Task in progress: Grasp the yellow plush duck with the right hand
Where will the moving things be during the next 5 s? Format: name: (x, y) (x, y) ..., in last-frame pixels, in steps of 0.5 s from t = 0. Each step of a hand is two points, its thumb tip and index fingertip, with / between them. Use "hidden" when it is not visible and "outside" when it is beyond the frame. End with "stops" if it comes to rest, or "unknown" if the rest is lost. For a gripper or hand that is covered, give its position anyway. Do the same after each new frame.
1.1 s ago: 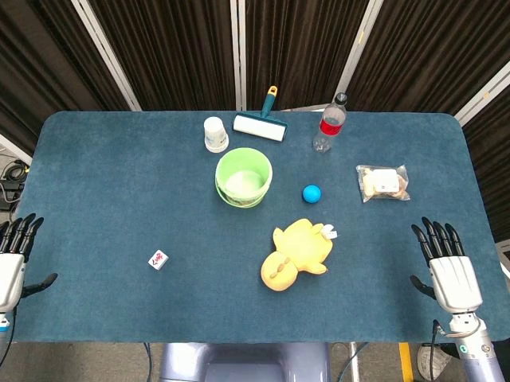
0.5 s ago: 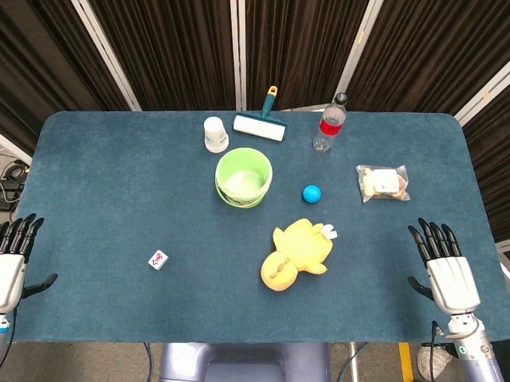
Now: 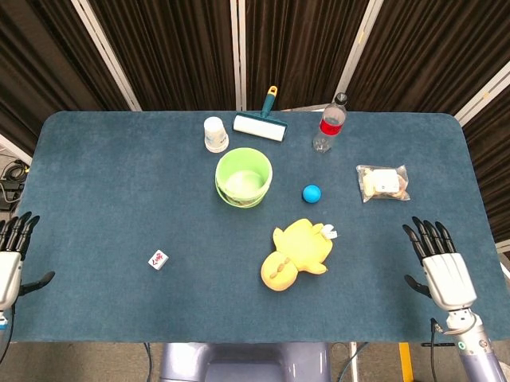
right robot hand: (405, 276)/(403, 225) (380, 252)/(360, 221) (343, 258)/(317, 233) (313, 270)/(283, 248) (301, 273)/(270, 251) (298, 269)/(269, 247) (310, 258)/(284, 231) (305, 272)/(278, 250) (302, 281)/(273, 261) (304, 275)/(277, 252) (312, 261)/(286, 233)

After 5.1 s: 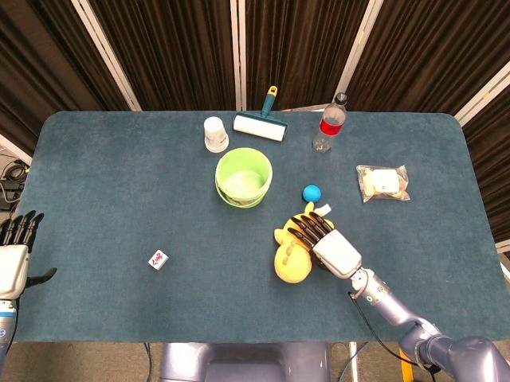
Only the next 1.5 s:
right robot hand: (314, 258)/(288, 229) (311, 269)/(285, 244) (336, 269)/(318, 237) (362, 269)/(351, 229)

